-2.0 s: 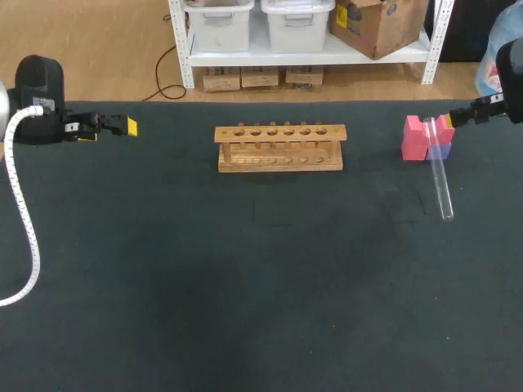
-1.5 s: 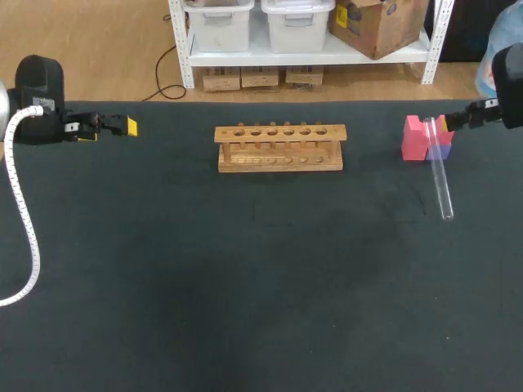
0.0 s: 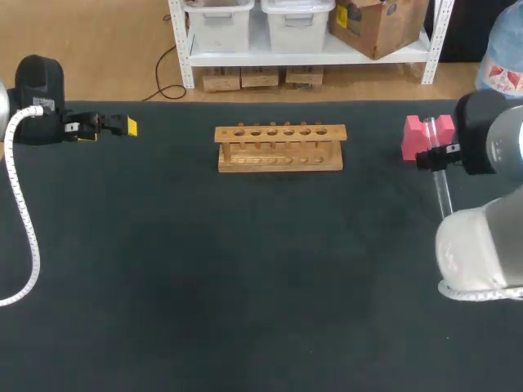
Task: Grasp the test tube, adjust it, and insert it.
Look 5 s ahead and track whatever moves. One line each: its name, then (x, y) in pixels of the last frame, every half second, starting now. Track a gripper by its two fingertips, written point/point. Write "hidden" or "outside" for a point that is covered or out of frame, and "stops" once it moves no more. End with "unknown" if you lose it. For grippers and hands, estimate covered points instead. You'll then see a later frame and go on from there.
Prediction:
clear glass test tube: (439, 169) (439, 169) (439, 169) (439, 169) (439, 169) (439, 168) (439, 167) (442, 161) (445, 156) (447, 153) (446, 161)
robot's right gripper: (422, 161)/(468, 151) (414, 161)/(461, 152) (415, 160)/(461, 152) (416, 161)/(455, 154) (423, 162)/(444, 158) (424, 165)/(439, 162) (429, 164)/(439, 162) (434, 162)/(444, 161) (437, 154)/(447, 153) stops

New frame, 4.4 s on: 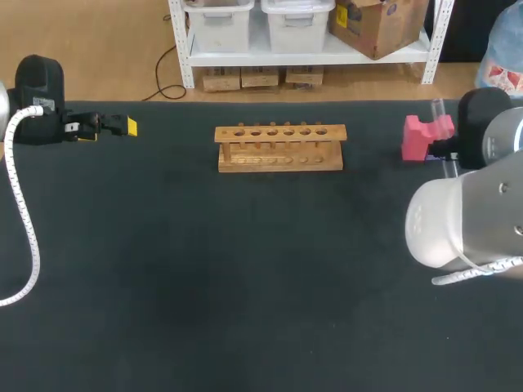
clear glass test tube: (447, 152) (446, 160) (445, 167) (400, 157) (366, 154) (348, 157) (336, 163) (330, 168) (326, 169) (322, 171) (321, 174)
robot's right gripper: (438, 150)/(448, 149) (436, 151)/(447, 151) (434, 164)/(445, 163) (395, 151)/(406, 151) (355, 144)/(366, 144) (340, 148)/(351, 148) (333, 157)/(344, 156) (322, 168)/(333, 168) (320, 169)/(331, 168) (317, 171)/(327, 170) (316, 174)/(327, 173)

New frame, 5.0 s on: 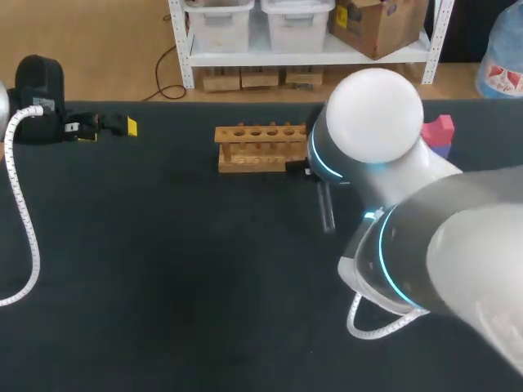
clear glass test tube: (321, 174) (321, 171) (320, 167) (324, 161) (330, 148) (333, 128) (332, 108) (324, 92) (312, 78) (307, 76) (305, 80)
robot's right gripper: (316, 174)/(327, 173) (316, 172)/(326, 170) (316, 171)/(326, 169) (318, 168)/(329, 166) (324, 148)/(335, 147) (331, 127)/(342, 126) (326, 104)/(338, 103) (321, 82)/(332, 81) (307, 71)/(319, 70) (303, 72)/(314, 71) (300, 74)/(311, 74)

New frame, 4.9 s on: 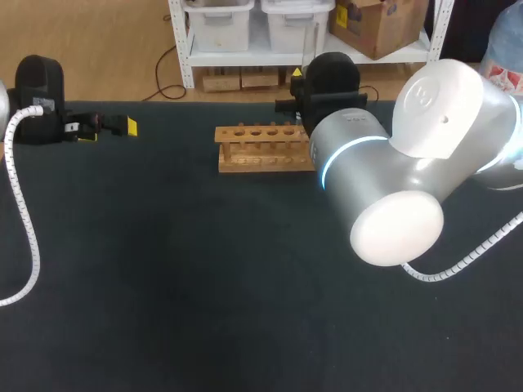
clear glass test tube: (305, 80) (305, 81) (306, 82) (307, 83) (307, 86) (308, 94) (309, 104) (308, 107) (308, 110) stops
robot's right gripper: (300, 75)/(312, 74) (302, 73)/(313, 73) (304, 75)/(315, 74) (305, 77)/(315, 76) (304, 79)/(315, 78) (305, 90)/(316, 90) (304, 100)/(315, 99) (303, 103)/(314, 103) (303, 107)/(314, 107) (299, 108)/(316, 107) (286, 106)/(331, 103)

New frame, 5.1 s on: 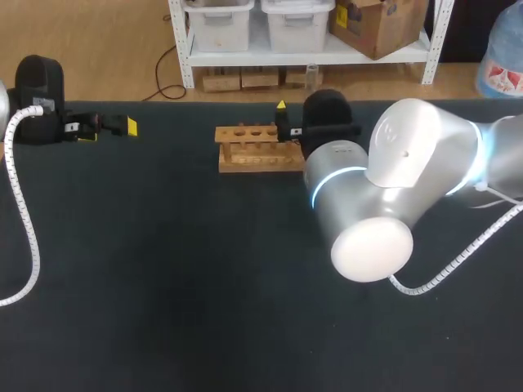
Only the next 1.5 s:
robot's right gripper: (286, 106)/(332, 103) (298, 120)/(346, 113) (311, 118)/(359, 109) (311, 117)/(359, 107)

